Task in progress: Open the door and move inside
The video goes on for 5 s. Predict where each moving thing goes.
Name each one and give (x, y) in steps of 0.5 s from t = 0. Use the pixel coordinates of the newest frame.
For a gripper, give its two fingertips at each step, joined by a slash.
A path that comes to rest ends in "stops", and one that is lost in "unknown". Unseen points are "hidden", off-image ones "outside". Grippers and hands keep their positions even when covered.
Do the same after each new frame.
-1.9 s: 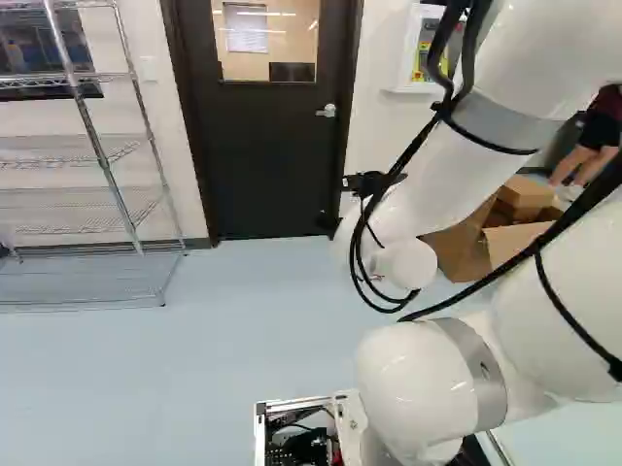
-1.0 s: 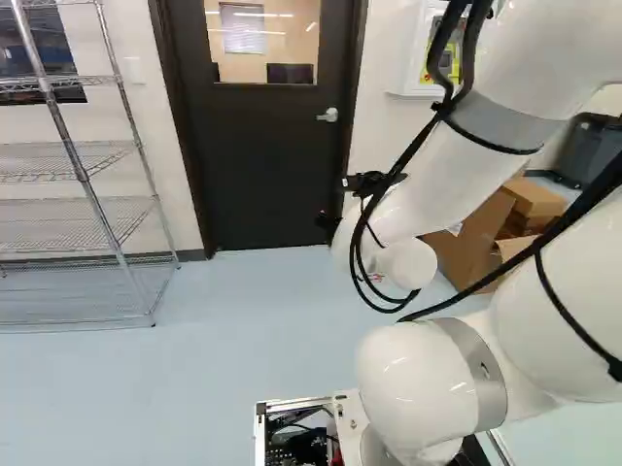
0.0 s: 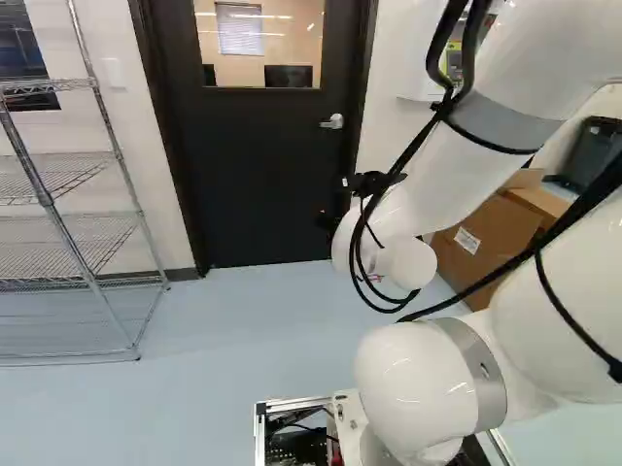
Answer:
dark door with window: (262, 126) (262, 130) (261, 134) (258, 139) (255, 143) (252, 148) stops
robot's right gripper: (322, 211)/(364, 209) (322, 211)/(364, 209) (322, 211)/(364, 209) (322, 211)/(364, 209) (322, 211)/(364, 209) (322, 211)/(364, 209) (321, 207)/(363, 205) (320, 190)/(360, 188) (318, 174)/(358, 173) (318, 161)/(359, 161) (319, 150)/(360, 149)

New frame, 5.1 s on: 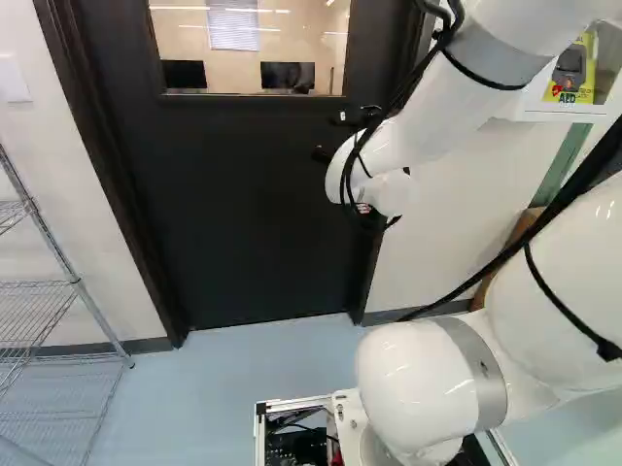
robot's right gripper: (319, 147)/(360, 147) (318, 136)/(359, 136) (315, 141)/(355, 141) (316, 146)/(354, 146) (315, 156)/(353, 156) (318, 163)/(353, 163) (317, 168)/(353, 168) (320, 164)/(354, 168) (319, 160)/(351, 171) (312, 156)/(342, 169) (306, 153)/(335, 165)

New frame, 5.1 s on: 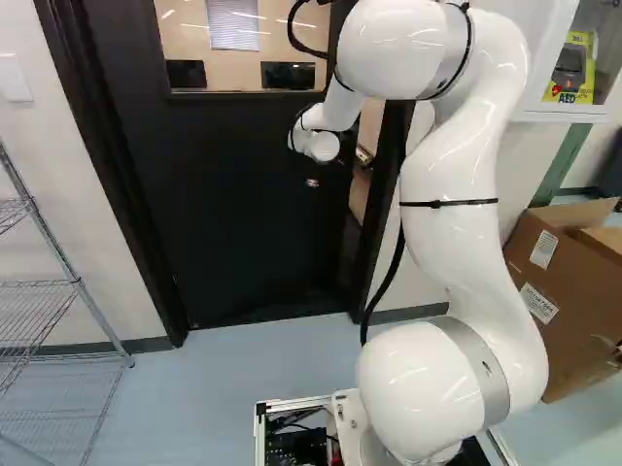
dark door with window: (241, 143) (237, 141) (233, 140) (228, 139) (223, 138) stops
robot's right gripper: (305, 152)/(333, 164) (296, 148)/(324, 158) (276, 149)/(305, 152) (261, 149)/(290, 148) (259, 149)/(288, 147) (263, 152)/(292, 150) (270, 155)/(300, 153) (277, 158)/(308, 156) (284, 158)/(317, 157) (292, 158)/(326, 157) (299, 161)/(334, 158)

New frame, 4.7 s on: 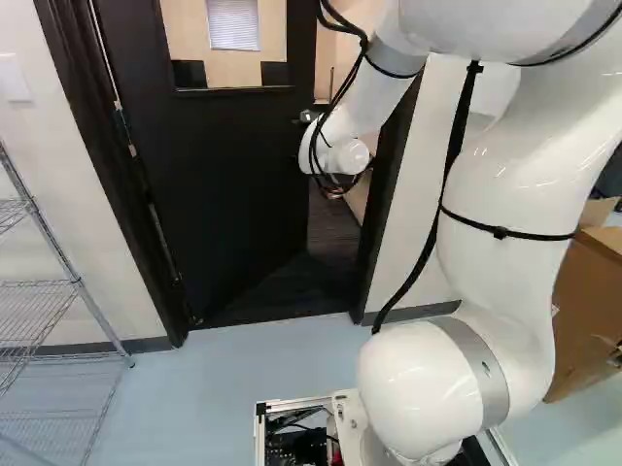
dark door with window: (220, 138) (220, 138) (220, 138) (219, 138) (221, 140) (226, 142) (232, 146) (239, 150) (246, 154) (253, 159) (257, 161)

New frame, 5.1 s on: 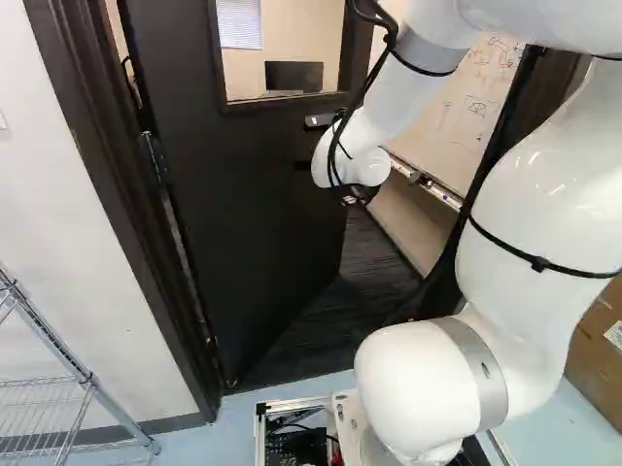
dark door with window: (257, 161) (257, 161) (251, 160) (244, 158) (235, 157) (224, 156) (214, 155) (203, 155) (192, 155) (181, 155) (172, 155)
robot's right gripper: (299, 161)/(335, 156) (295, 160)/(331, 154) (290, 156)/(326, 153) (278, 154)/(313, 151) (264, 153)/(299, 149) (251, 151)/(285, 147) (236, 151)/(270, 146) (221, 151)/(254, 144) (205, 154)/(237, 144) (202, 155)/(234, 144) (213, 154)/(244, 144)

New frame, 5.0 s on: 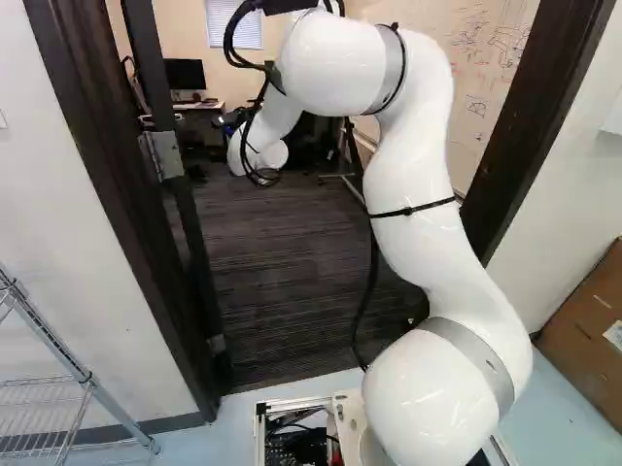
robot's right gripper: (213, 154)/(244, 144) (227, 153)/(259, 144) (242, 152)/(274, 145) (257, 152)/(289, 147) (266, 155)/(299, 150) (277, 158)/(312, 153) (284, 160)/(319, 155) (288, 164)/(324, 159) (296, 172)/(333, 168) (307, 187)/(346, 184) (316, 201)/(357, 199)

